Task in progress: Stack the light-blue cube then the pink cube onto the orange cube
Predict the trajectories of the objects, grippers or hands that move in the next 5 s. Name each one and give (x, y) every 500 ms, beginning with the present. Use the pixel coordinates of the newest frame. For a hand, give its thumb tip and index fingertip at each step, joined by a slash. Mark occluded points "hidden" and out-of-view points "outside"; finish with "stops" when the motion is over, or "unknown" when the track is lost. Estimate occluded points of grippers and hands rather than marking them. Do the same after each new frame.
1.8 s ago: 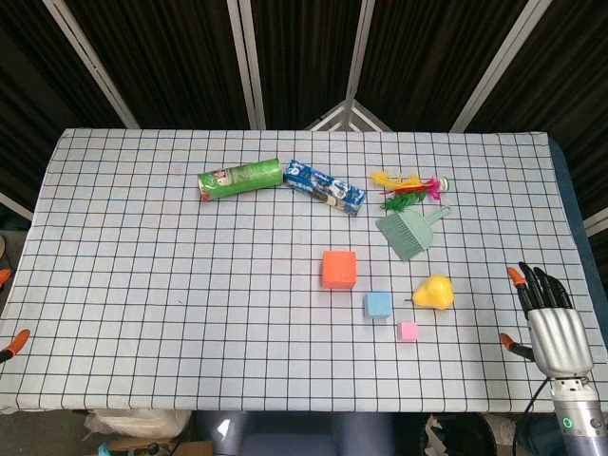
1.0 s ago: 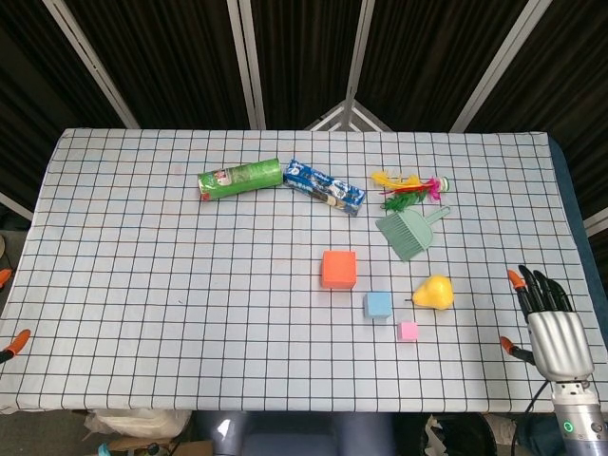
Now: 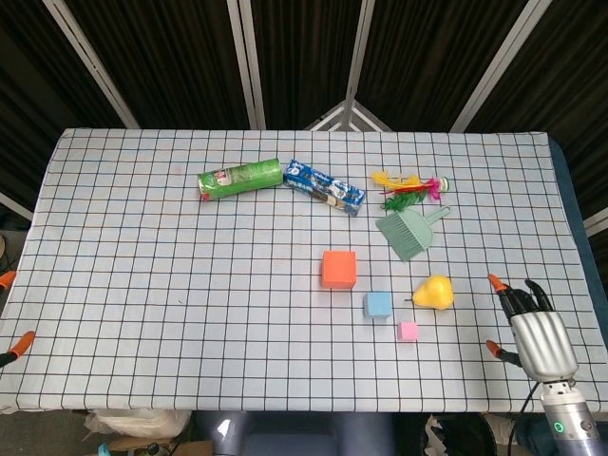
left hand: (32, 333)/(14, 273) (31, 331)/(13, 271) (29, 328)/(11, 268) (32, 326)/(14, 266) (35, 318)/(19, 258) (38, 319)/(22, 259) (38, 322)/(23, 262) (35, 321)/(18, 260) stops
right hand: (488, 342)/(490, 276) (451, 329)/(443, 279) (419, 321)/(402, 280) (406, 327)/(392, 279) (398, 325)/(393, 276) (392, 328)/(389, 278) (384, 329)/(382, 281) (377, 324)/(376, 283) (379, 323)/(378, 287) (374, 321)/(375, 290) (371, 317)/(373, 288)

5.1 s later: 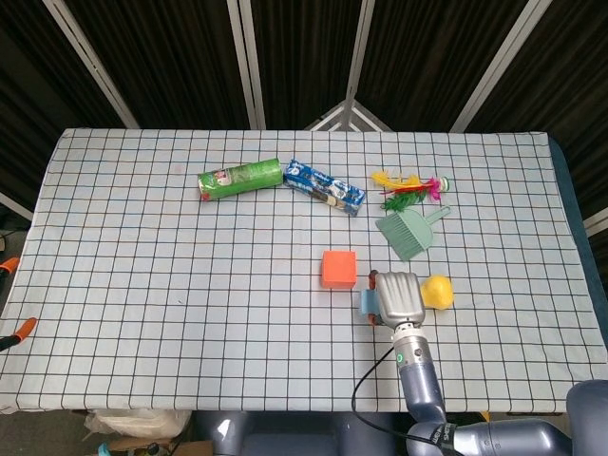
light-blue cube: (373, 302) (359, 289) (350, 277) (340, 270) (337, 263) (333, 259) (337, 258) (341, 260) stops
left hand: (34, 319)/(18, 259) (33, 320)/(17, 259) (29, 321)/(11, 261) (23, 322)/(4, 262) (22, 322)/(2, 263) stops
right hand: (371, 316)/(372, 287) (357, 304)/(355, 273) (349, 293)/(346, 261) (340, 285)/(336, 253) (337, 277)/(332, 247) (335, 272)/(329, 244) (339, 269)/(334, 242) (343, 272)/(338, 244) stops

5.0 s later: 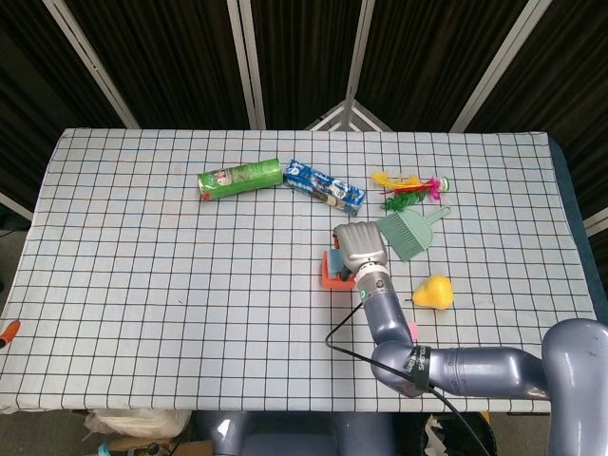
right hand: (342, 275)/(337, 247) (342, 276)/(337, 247) (350, 282)/(341, 237) (364, 290)/(352, 235) (394, 299)/(385, 245) (421, 311)/(414, 262) (432, 328)/(425, 282) (433, 342)/(428, 297) (430, 348)/(426, 305) (417, 351)/(415, 311) (405, 349)/(405, 312)

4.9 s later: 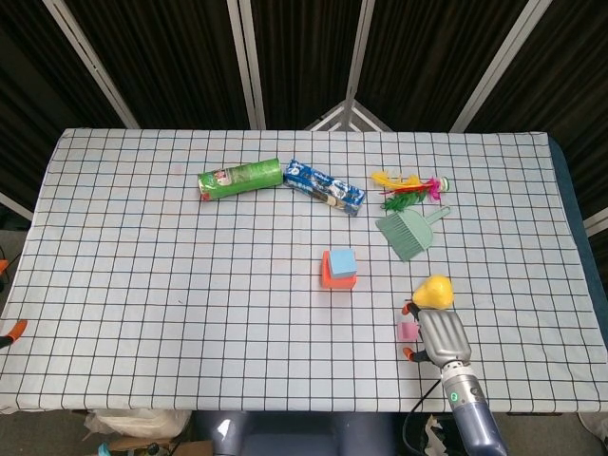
pink cube: (408, 332) (408, 332) (408, 332) (408, 332) (406, 329) (402, 315) (399, 288) (399, 264) (388, 257) (363, 263) (345, 259)
right hand: (406, 350)/(405, 312) (405, 348)/(404, 312) (409, 342)/(409, 314) (407, 341)/(407, 319) (404, 338)/(404, 319) (400, 325)/(399, 305) (397, 299)/(395, 278) (396, 275)/(394, 255) (386, 267)/(383, 247) (362, 272)/(357, 253) (345, 269)/(339, 249)

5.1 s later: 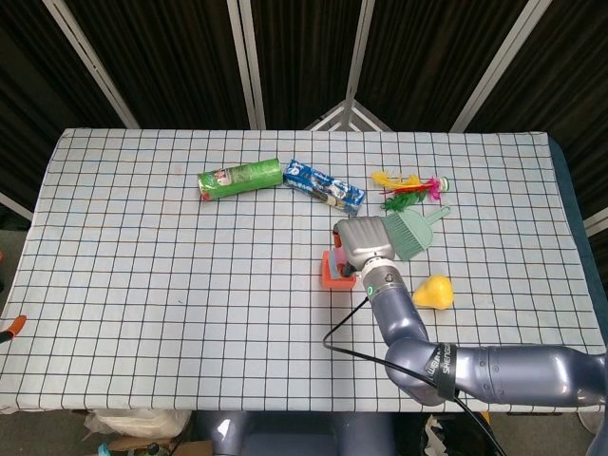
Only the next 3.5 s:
right hand: (344, 267)/(338, 246) (342, 268)/(337, 247) (342, 268)/(337, 247) (339, 268)/(335, 248) (341, 273)/(334, 245) (346, 281)/(333, 226) (398, 288)/(383, 220) (477, 311)/(480, 240)

